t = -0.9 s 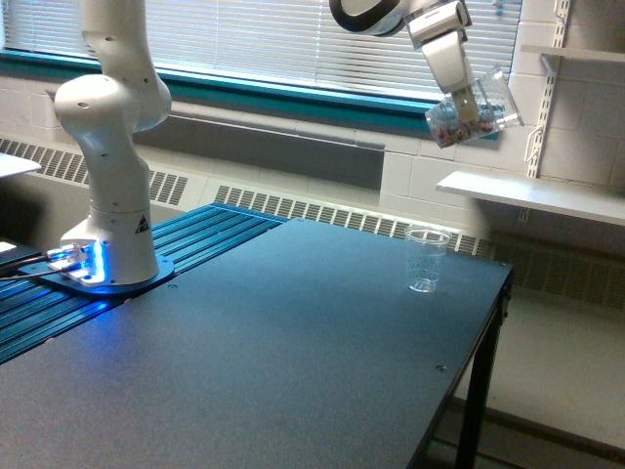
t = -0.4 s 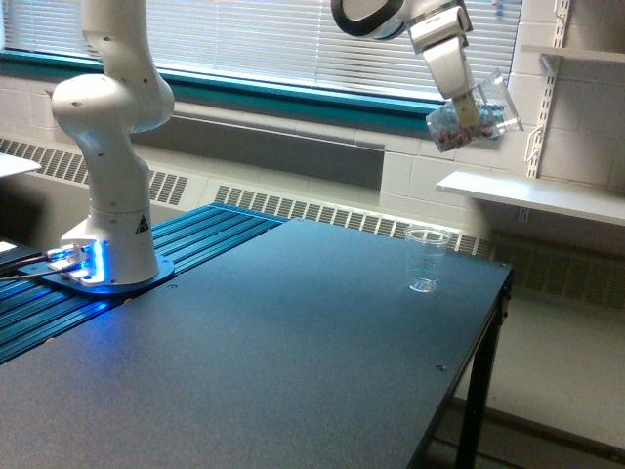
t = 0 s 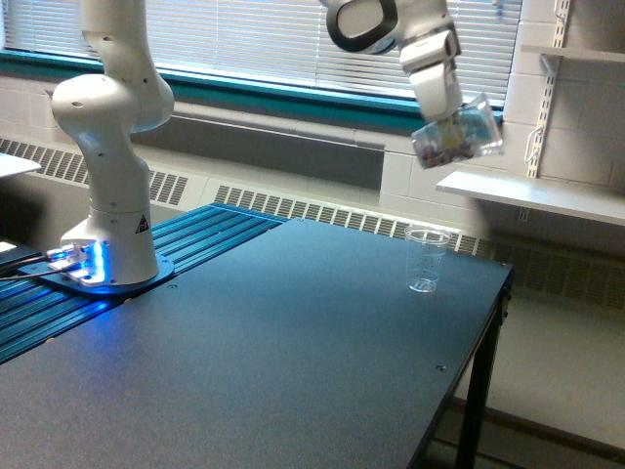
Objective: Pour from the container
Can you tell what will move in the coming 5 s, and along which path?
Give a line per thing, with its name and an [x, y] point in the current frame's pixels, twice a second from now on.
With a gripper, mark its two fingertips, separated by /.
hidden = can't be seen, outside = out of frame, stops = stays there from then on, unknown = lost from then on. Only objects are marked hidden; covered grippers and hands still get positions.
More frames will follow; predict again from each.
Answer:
clear plastic cup: [458, 135] [434, 153] [431, 142] [424, 147] [408, 170] [398, 191] stops
small colorful beads: [446, 153] [423, 169] [420, 156] [414, 161] [398, 182] [391, 200] [388, 201] [390, 197] [388, 198] [389, 199] [392, 203]
gripper: [455, 145]/[455, 144] [432, 161]/[432, 160] [430, 147]/[430, 147] [426, 153]/[426, 153] [408, 176]/[409, 175] [398, 196]/[399, 195] [395, 198]/[396, 197] [399, 191]/[401, 190] [393, 196]/[395, 195] stops

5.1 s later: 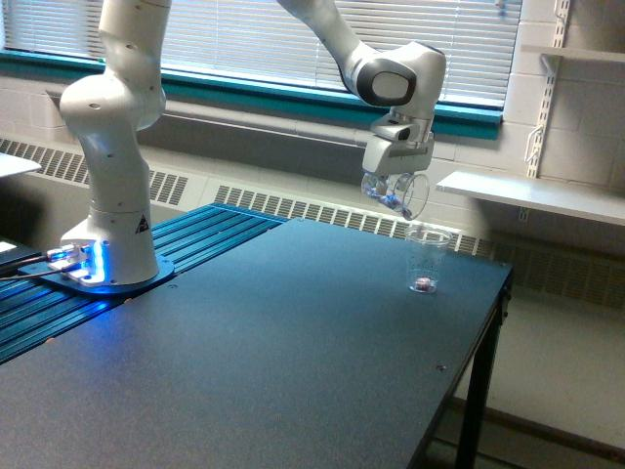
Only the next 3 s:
clear plastic cup: [395, 191] [396, 189] [397, 186] [399, 185] [404, 186] [406, 190] [408, 191]
small colorful beads: [393, 204] [413, 254] [422, 279] stops

